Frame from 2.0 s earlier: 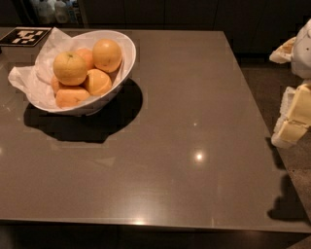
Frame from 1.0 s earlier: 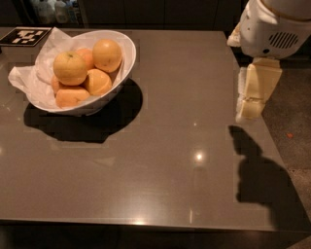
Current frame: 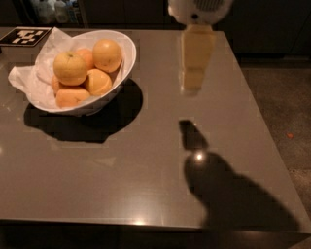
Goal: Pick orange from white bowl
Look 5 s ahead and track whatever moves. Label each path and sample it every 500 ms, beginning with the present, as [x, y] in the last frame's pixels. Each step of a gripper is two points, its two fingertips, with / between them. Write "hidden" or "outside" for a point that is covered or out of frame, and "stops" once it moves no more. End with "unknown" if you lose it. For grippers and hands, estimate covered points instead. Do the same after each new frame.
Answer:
robot gripper: [190, 93]/[186, 23] [139, 69]/[138, 9] [118, 66]/[116, 9] [102, 64]/[99, 11] [90, 64]/[86, 15] [84, 65]/[78, 20] [81, 67]/[74, 24] [81, 72]/[74, 30] [83, 75]/[75, 35] [85, 79]/[77, 40] [86, 84]/[78, 46]

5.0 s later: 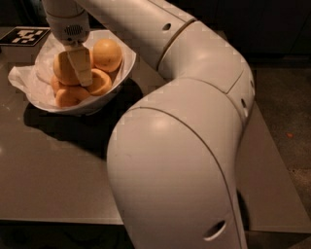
yellowish orange: [70, 69] [70, 68] [69, 68] [74, 62] [71, 64] [83, 82] [95, 82] stops
robot gripper: [86, 84]/[78, 46] [86, 83]/[77, 54] [85, 82]/[75, 57] [90, 79]/[83, 53] [91, 83]/[87, 55] [91, 79]/[90, 64] [90, 78]/[90, 70] [91, 85]/[91, 65] [91, 102]/[91, 54] [96, 114]/[94, 46] [95, 106]/[93, 38]

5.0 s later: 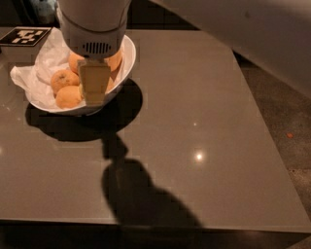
robot gripper: [95, 106]/[93, 38] [96, 93]/[96, 45] [91, 93]/[92, 47] [91, 85]/[93, 51] [92, 86]/[96, 55] [93, 91]/[98, 56] [92, 98]/[98, 53] [94, 102]/[98, 52] stops

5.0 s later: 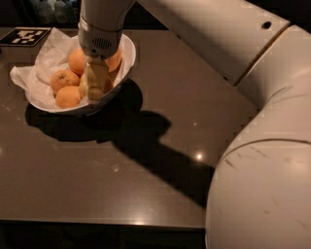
robot gripper: [93, 102]/[97, 53] [95, 104]/[98, 52] [95, 105]/[98, 50] [97, 105]/[101, 47] [98, 100]/[105, 43] [98, 93]/[106, 42] [97, 81]/[104, 47] [96, 82]/[103, 50] [93, 88]/[101, 53] [90, 93]/[99, 55] [87, 96]/[97, 56]

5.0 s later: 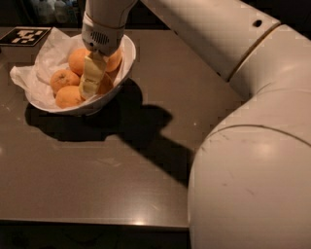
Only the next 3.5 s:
yellowish orange: [95, 85] [95, 85] [95, 85] [95, 84] [94, 77] [95, 70] [98, 68] [104, 72]
robot gripper: [87, 96]/[97, 56] [89, 97]/[97, 62] [90, 97]/[97, 66] [90, 96]/[97, 68] [91, 91]/[99, 63] [93, 87]/[101, 58] [98, 87]/[106, 56] [103, 92]/[113, 60]

